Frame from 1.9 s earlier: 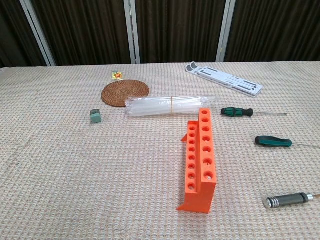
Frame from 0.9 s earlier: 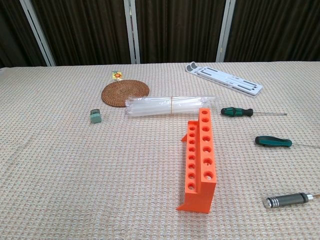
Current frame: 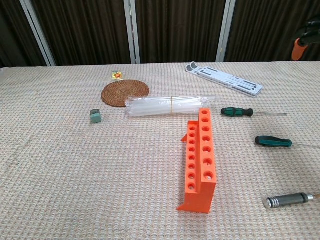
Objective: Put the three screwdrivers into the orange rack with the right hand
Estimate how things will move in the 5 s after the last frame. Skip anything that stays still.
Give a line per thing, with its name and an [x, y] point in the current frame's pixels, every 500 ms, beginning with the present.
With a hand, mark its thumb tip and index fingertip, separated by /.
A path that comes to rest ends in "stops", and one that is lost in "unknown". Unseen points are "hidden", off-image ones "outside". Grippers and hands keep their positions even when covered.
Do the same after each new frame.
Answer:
green and black contoured screwdriver: [244, 113] [244, 113] [244, 113] [244, 113] [244, 113] [246, 117] [246, 120] [246, 120] [246, 120] [245, 118] [237, 97]
right robot hand: [319, 80]/[295, 59] [274, 83]/[254, 67] [262, 97]/[249, 86] [255, 110]/[244, 101] [250, 113]/[240, 104] [247, 119]/[239, 111] [247, 120]/[238, 112] [246, 121]/[238, 112] [244, 125]/[237, 115] [241, 122]/[235, 113] [235, 100]/[230, 87]

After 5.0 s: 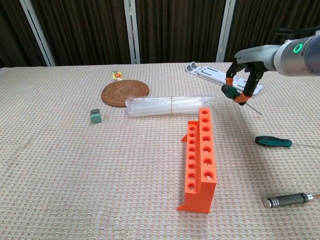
green and black contoured screwdriver: [237, 97] [231, 86] [239, 60] [244, 51] [244, 77] [243, 91] [242, 99] [239, 119] [226, 137] [220, 150] [215, 159]
right robot hand: [235, 100]/[230, 87] [232, 85]/[223, 76] [243, 57]/[229, 50] [252, 49]/[235, 41] [251, 80]/[235, 67] [250, 96]/[232, 82] [249, 105]/[231, 92] [246, 126]/[229, 110] [232, 142]/[217, 127] [225, 155]/[212, 139] [224, 160]/[204, 143]

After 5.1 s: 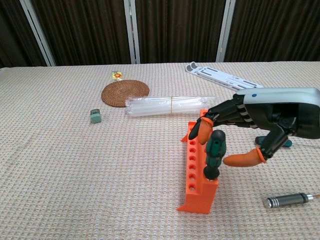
right robot hand: [225, 160]/[202, 143] [230, 151]/[197, 126] [249, 89]/[225, 70] [270, 95]/[256, 80] [277, 118]/[260, 104] [279, 137]/[263, 122] [280, 144]/[265, 133] [282, 149]/[269, 140] [280, 154]/[267, 143] [278, 155]/[269, 146] [274, 147]/[263, 136]

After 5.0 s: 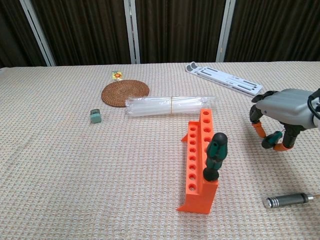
green and black contoured screwdriver: [214, 163] [214, 163] [214, 163] [214, 163] [214, 163] [214, 163] [214, 163] [214, 163] [214, 163] [214, 163] [220, 163]
teal and black slim screwdriver: [274, 138] [259, 123] [245, 89] [254, 65] [247, 88] [240, 91] [235, 94] [230, 94] [226, 95] [230, 101] [229, 119]
right robot hand: [274, 147]/[263, 136] [259, 128]/[251, 116] [248, 87]/[242, 73] [264, 58]/[250, 46] [257, 83]/[241, 71] [249, 86]/[236, 75] [242, 88]/[231, 77] [237, 89]/[225, 79] [233, 91]/[221, 79] [238, 95]/[226, 85] [235, 116]/[225, 104]

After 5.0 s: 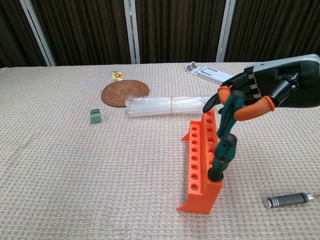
green and black contoured screwdriver: [220, 163] [218, 162] [212, 162] stops
teal and black slim screwdriver: [229, 119] [218, 140] [202, 139] stops
right robot hand: [235, 116]/[225, 104] [229, 131]/[217, 118] [233, 125]/[204, 106] [258, 120]/[228, 99] [293, 140]/[265, 118] [302, 166]/[276, 142] [301, 190]/[276, 166] [300, 206]/[276, 184] [292, 211]/[276, 191] [283, 209]/[271, 189] [279, 203]/[270, 187]

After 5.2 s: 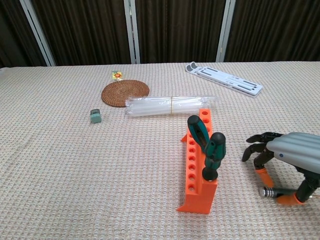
grey metal screwdriver: [287, 194] [287, 190] [286, 188] [284, 187] [281, 185] [281, 184] [279, 181] [272, 169] [258, 145] [229, 92] [217, 61]
right robot hand: [278, 200]/[271, 186] [278, 196]/[272, 186] [281, 193]/[271, 183] [276, 193]/[269, 184] [273, 188]/[262, 178] [274, 186]/[257, 174] [271, 189]/[259, 180] [266, 176]/[256, 167] [256, 144]/[246, 133] [235, 79]/[229, 67] [223, 47]/[218, 36]

